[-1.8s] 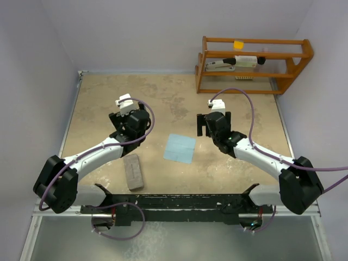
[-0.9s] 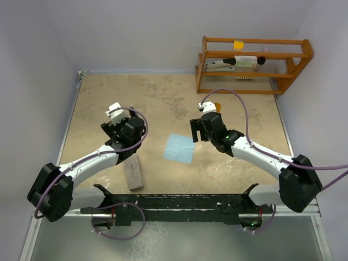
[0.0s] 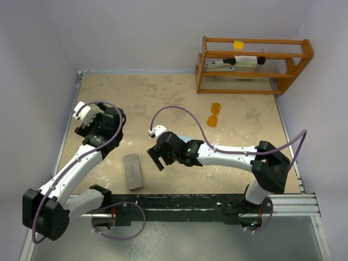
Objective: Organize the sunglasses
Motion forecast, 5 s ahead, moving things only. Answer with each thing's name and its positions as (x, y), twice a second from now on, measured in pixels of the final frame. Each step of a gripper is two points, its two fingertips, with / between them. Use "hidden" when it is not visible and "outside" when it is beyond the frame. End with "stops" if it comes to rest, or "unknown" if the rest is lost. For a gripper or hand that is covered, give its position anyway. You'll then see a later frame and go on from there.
grey glasses case with green lining: (133, 172) (133, 172) (133, 172) (133, 172) (133, 172) (133, 172) (136, 173) (148, 166) (178, 151) (199, 148) (210, 149)
robot's left gripper: (87, 127)/(100, 109) (82, 129)/(93, 110) (74, 135)/(81, 114) (71, 136)/(78, 115) (69, 136)/(76, 116) (70, 137)/(77, 117) (70, 137)/(77, 117) (70, 137)/(77, 117) (81, 136)/(90, 119) (104, 131)/(116, 118) (116, 133)/(129, 122)
robot's right gripper: (156, 163)/(169, 152) (144, 175)/(157, 162) (132, 179)/(145, 166) (128, 178)/(141, 165) (126, 178)/(140, 166) (126, 180)/(139, 168) (129, 178)/(139, 170) (143, 172)/(154, 163) (171, 156)/(184, 149) (193, 151)/(206, 147) (204, 151)/(217, 149)

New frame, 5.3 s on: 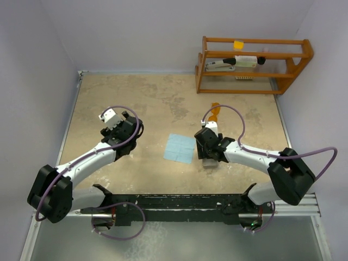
grey glasses case with green lining: (210, 152) (211, 153) (211, 153) (211, 153) (211, 153) (211, 153) (211, 153) (210, 152) (209, 152) (202, 143) (189, 137)
robot's left gripper: (116, 133)/(130, 122) (116, 133)/(130, 122) (116, 134)/(130, 123) (116, 136)/(130, 124) (116, 136)/(130, 124) (116, 136)/(130, 124) (116, 136)/(130, 124) (116, 136)/(130, 125) (116, 137)/(130, 125) (116, 137)/(131, 125) (126, 138)/(140, 127)
robot's right gripper: (203, 153)/(215, 151) (202, 154)/(218, 152) (200, 148)/(217, 146) (202, 153)/(218, 151) (201, 157)/(217, 155) (201, 157)/(217, 156) (202, 157)/(217, 157) (202, 157)/(215, 157) (201, 155)/(214, 156) (198, 151)/(211, 150) (182, 143)/(193, 138)

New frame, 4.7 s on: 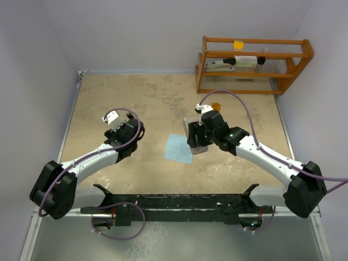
grey glasses case with green lining: (195, 135) (183, 139) (172, 127) (173, 119) (177, 115) (175, 115) (173, 115) (171, 115) (172, 116) (172, 118) (171, 120)
robot's left gripper: (121, 135)/(136, 123) (136, 135)/(148, 125) (150, 122)/(160, 118) (150, 114)/(158, 114) (155, 113)/(161, 116) (164, 112)/(166, 117) (164, 109)/(164, 116) (166, 110)/(166, 118) (167, 111)/(167, 121) stops
robot's right gripper: (188, 142)/(201, 138) (179, 145)/(188, 139) (168, 136)/(176, 130) (167, 127)/(175, 121) (173, 121)/(181, 116) (172, 124)/(179, 118) (169, 121)/(175, 116) (167, 123)/(173, 118) (168, 125)/(173, 119) (170, 127)/(174, 120) (169, 130)/(173, 123)

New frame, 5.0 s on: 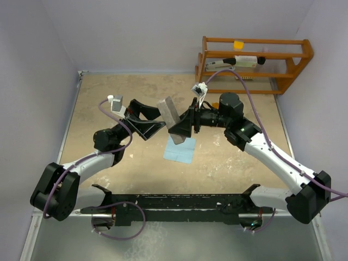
grey glasses case with green lining: (171, 120) (170, 121) (171, 124) (169, 126) (167, 126) (167, 125) (167, 125) (167, 125) (167, 125) (167, 124) (169, 122)

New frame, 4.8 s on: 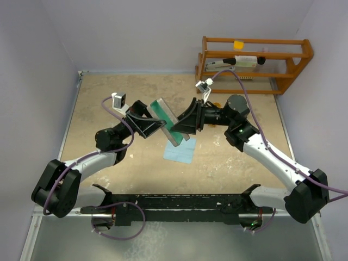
grey glasses case with green lining: (169, 122) (170, 121) (170, 114) (171, 116) (174, 116) (171, 122) (166, 123) (163, 123) stops
robot's left gripper: (170, 115)/(167, 123) (171, 116)/(168, 124) (175, 132)/(174, 133) (173, 127)/(174, 128) (147, 115)/(148, 115) (130, 113)/(132, 112) (131, 114)/(133, 114) (135, 115)/(136, 115) stops
robot's right gripper: (171, 127)/(171, 123) (175, 124)/(174, 120) (180, 112)/(177, 107) (180, 113)/(178, 108) (177, 112)/(180, 109) (170, 117)/(175, 116) (164, 117)/(169, 116) (161, 117)/(165, 115) (160, 120)/(164, 119) stops

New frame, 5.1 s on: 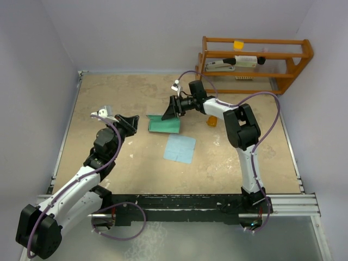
grey glasses case with green lining: (164, 125) (166, 125) (166, 125) (166, 125) (166, 125) (166, 125) (165, 126) (164, 128) (163, 132) (163, 129) (165, 127)
robot's right gripper: (162, 119)/(167, 118) (164, 119)/(170, 118) (171, 115)/(179, 114) (185, 117)/(187, 117) (180, 131)/(183, 131) (179, 132)/(182, 132) (179, 133)/(181, 133) (179, 131)/(179, 131) (179, 131)/(179, 131) (180, 129)/(180, 129) (181, 129)/(181, 129)

